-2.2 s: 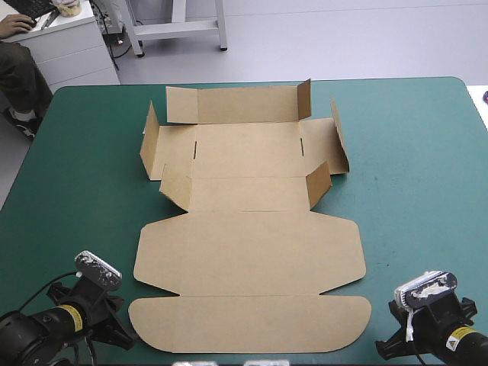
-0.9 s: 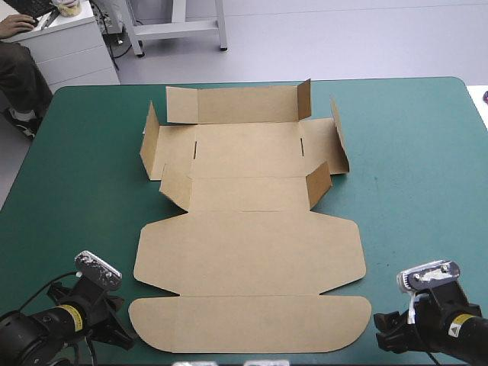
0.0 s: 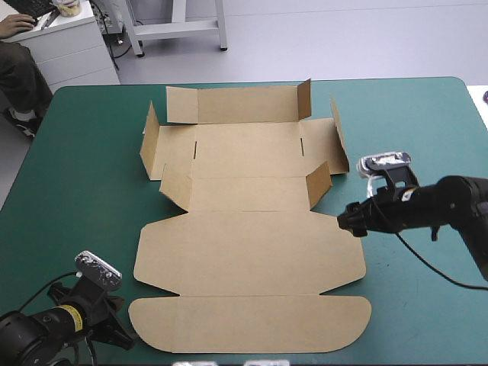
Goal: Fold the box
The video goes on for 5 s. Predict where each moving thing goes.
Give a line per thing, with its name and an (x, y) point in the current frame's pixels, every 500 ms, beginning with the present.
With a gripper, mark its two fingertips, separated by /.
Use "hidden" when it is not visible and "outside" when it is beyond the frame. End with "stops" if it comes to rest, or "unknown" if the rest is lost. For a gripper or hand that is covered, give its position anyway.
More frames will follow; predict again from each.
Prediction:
brown cardboard box: (249, 223) (249, 223) (249, 223) (254, 218) (268, 206) (281, 194) (272, 219) (265, 249) (264, 258) stops
left gripper: (136, 336)/(108, 312) (136, 336)/(108, 312) (136, 336)/(108, 312) (135, 333)/(106, 308) (133, 324)/(101, 299) (130, 316)/(95, 290) (117, 305)/(81, 277) (109, 302)/(73, 274) (109, 302)/(73, 274) (107, 300)/(72, 272) (106, 290)/(70, 265)
right gripper: (342, 227)/(366, 224) (314, 185)/(337, 184) (311, 184)/(331, 181) (312, 173)/(327, 169) (316, 146)/(325, 142) (319, 120)/(324, 115) (290, 139)/(292, 134) (258, 160)/(258, 154) (272, 158)/(277, 137) (301, 138)/(321, 119) (355, 151)/(383, 139)

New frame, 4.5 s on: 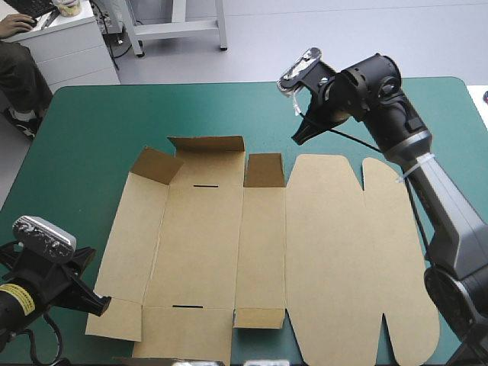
left gripper: (108, 300)/(72, 272) (106, 290)/(70, 265) (111, 274)/(75, 252) (144, 230)/(109, 213) (120, 215)/(87, 205) (67, 211)/(36, 211) (59, 215)/(28, 221) (88, 234)/(53, 242) (126, 260)/(92, 267) (141, 267)/(109, 273) (145, 273)/(126, 277)
right gripper: (300, 138)/(320, 118) (354, 151)/(382, 139) (396, 175)/(430, 169) (387, 247)/(419, 239) (386, 276)/(419, 264) (386, 276)/(419, 262) (382, 284)/(414, 265) (379, 290)/(409, 268) (379, 293)/(408, 270) stops

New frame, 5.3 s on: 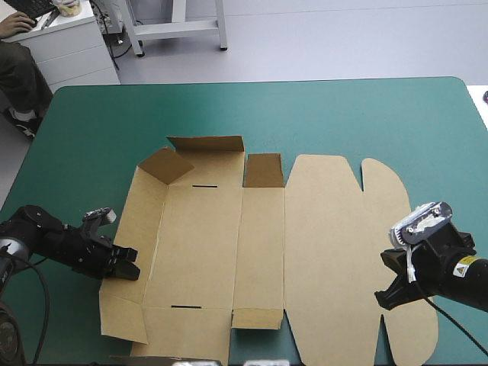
brown cardboard box: (267, 258) (268, 255) (273, 222) (276, 224) (278, 248) (267, 260) (261, 261) stops
left gripper: (139, 274)/(133, 275) (138, 261)/(132, 263) (145, 194)/(140, 192) (166, 169)/(163, 164) (197, 171)/(196, 165) (207, 177)/(207, 170) stops
right gripper: (378, 295)/(406, 272) (377, 292)/(406, 269) (377, 285)/(407, 262) (378, 279)/(409, 257) (380, 275)/(411, 253) (382, 271)/(414, 250) (385, 261)/(418, 242) (406, 219)/(440, 206) (388, 151)/(414, 145) (352, 132)/(375, 130) (349, 156)/(371, 154)

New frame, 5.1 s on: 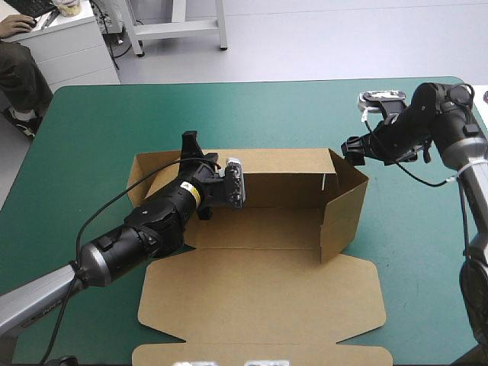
brown cardboard box: (258, 261) (257, 261) (256, 261) (255, 261) (255, 261) (254, 262) (260, 265) (274, 266) (288, 258) (293, 255) (293, 255)
left gripper: (206, 178)/(206, 171) (206, 178)/(206, 171) (206, 178)/(206, 171) (206, 178)/(206, 171) (205, 177)/(205, 171) (205, 177)/(204, 170) (213, 191)/(209, 173) (232, 215)/(222, 175) (244, 217)/(232, 167) (198, 189)/(173, 150) (108, 176)/(71, 161)
right gripper: (349, 163)/(371, 161) (342, 180)/(363, 179) (335, 198)/(354, 196) (328, 214)/(346, 213) (324, 205)/(341, 202) (320, 196)/(336, 192) (321, 188)/(334, 184) (329, 181)/(338, 179) (340, 174)/(349, 173) (344, 172)/(352, 171) (344, 172)/(352, 171)

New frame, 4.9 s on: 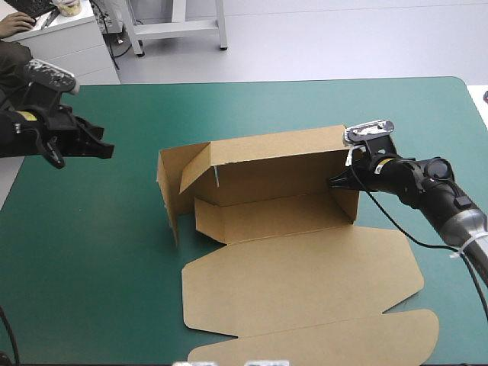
brown cardboard box: (293, 255) (293, 255) (293, 257) (293, 259) (285, 248) (279, 239) (279, 239) (279, 239) (283, 241) (291, 244) (311, 220)
left gripper: (109, 153)/(75, 136) (105, 230)/(61, 221) (107, 238)/(62, 229) (110, 246)/(63, 237) (112, 248)/(65, 239) (114, 248)/(66, 239) (113, 248)/(65, 239) stops
right gripper: (344, 172)/(352, 171) (344, 172)/(352, 171) (346, 174)/(354, 173) (347, 176)/(355, 174) (330, 168)/(344, 165) (324, 153)/(341, 149) (329, 145)/(349, 141) (325, 155)/(347, 151) (325, 162)/(344, 157) (328, 165)/(339, 161) (357, 139)/(365, 136)

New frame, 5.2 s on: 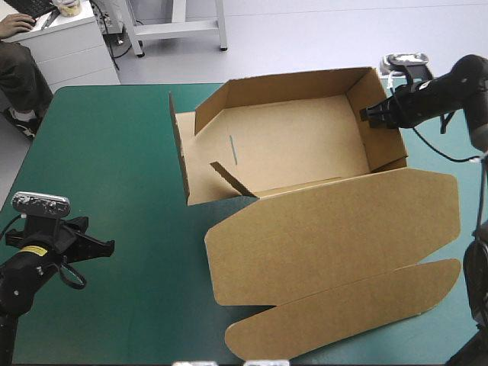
brown cardboard box: (320, 207) (322, 208) (323, 209) (323, 210) (321, 207) (316, 201) (310, 191) (304, 182) (295, 179) (290, 183) (289, 192)
left gripper: (110, 246)/(63, 237) (133, 228)/(102, 220) (155, 210)/(142, 203) (173, 197)/(173, 191) (177, 198)/(176, 192) (185, 188)/(184, 181) (194, 172)/(193, 165) (204, 156)/(202, 149) (212, 142)/(210, 134) (215, 137)/(210, 131) (213, 139)/(202, 138)
right gripper: (373, 124)/(380, 122) (377, 123)/(385, 121) (382, 123)/(390, 120) (385, 122)/(393, 118) (384, 120)/(393, 117) (376, 114)/(385, 111) (364, 105)/(373, 103) (352, 97)/(361, 95) (342, 95)/(351, 93) (340, 98)/(348, 96) (342, 104)/(350, 103)

